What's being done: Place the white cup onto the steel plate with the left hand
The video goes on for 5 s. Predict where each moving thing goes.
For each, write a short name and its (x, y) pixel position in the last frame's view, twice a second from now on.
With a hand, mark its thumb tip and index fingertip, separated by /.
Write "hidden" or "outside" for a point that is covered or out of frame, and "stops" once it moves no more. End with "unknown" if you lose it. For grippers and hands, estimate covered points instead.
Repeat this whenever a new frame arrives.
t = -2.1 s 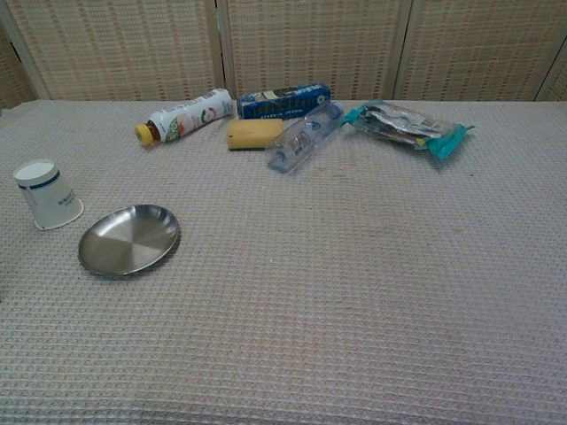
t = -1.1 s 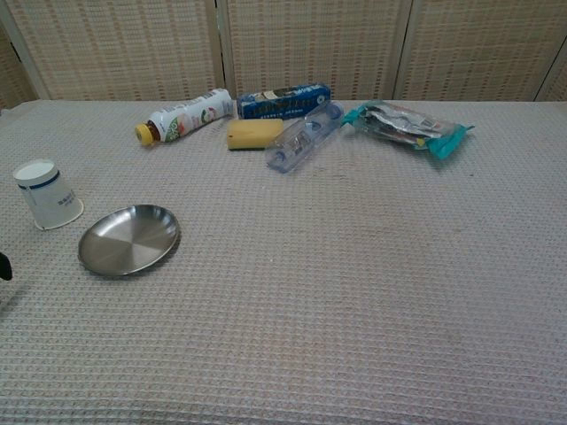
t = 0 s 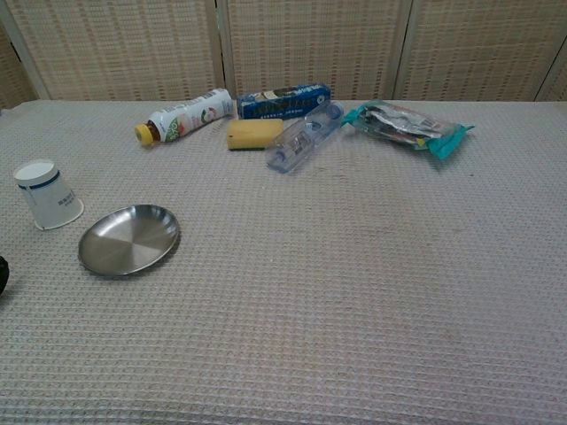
white paper cup: (49, 196) (49, 196) (49, 196) (49, 196) hidden (49, 196) (49, 196) (49, 196) (46, 197) (35, 193) (51, 187)
white die: hidden hidden (52, 248) (128, 228) (141, 252) stops
left robot hand: outside (0, 301)/(2, 290) (46, 256)/(60, 241) (122, 236)/(134, 223) (114, 233)/(159, 180) (41, 200)/(80, 135) (42, 193)/(76, 132) (48, 197)/(77, 151) (52, 195)/(72, 172) (49, 189)/(65, 173) (69, 183)/(85, 169)

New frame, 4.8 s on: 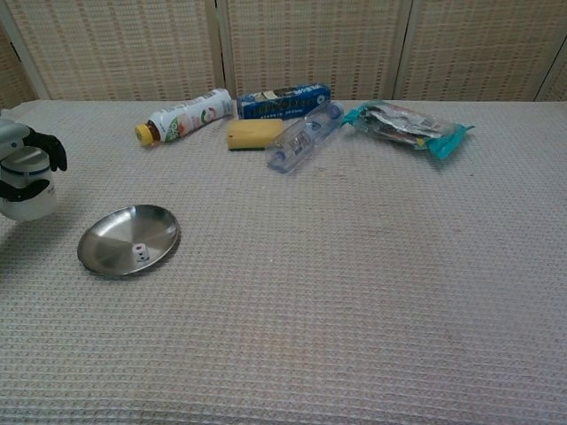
white paper cup: (27, 184) (86, 190) (118, 214) (124, 226) (113, 223) (123, 228) (116, 219) (124, 225) (107, 214) (85, 197) (35, 214)
white die: (141, 252) (141, 252) (141, 252) hidden hidden hidden hidden hidden hidden (130, 241) (130, 241)
left robot hand: (48, 182)/(64, 169) (100, 183)/(116, 170) (133, 208)/(147, 192) (138, 221)/(151, 207) (127, 218)/(137, 207) (136, 223)/(146, 212) (129, 214)/(137, 205) (137, 219)/(147, 211) (121, 207)/(128, 200) (98, 190)/(105, 182) (48, 207)/(56, 199)

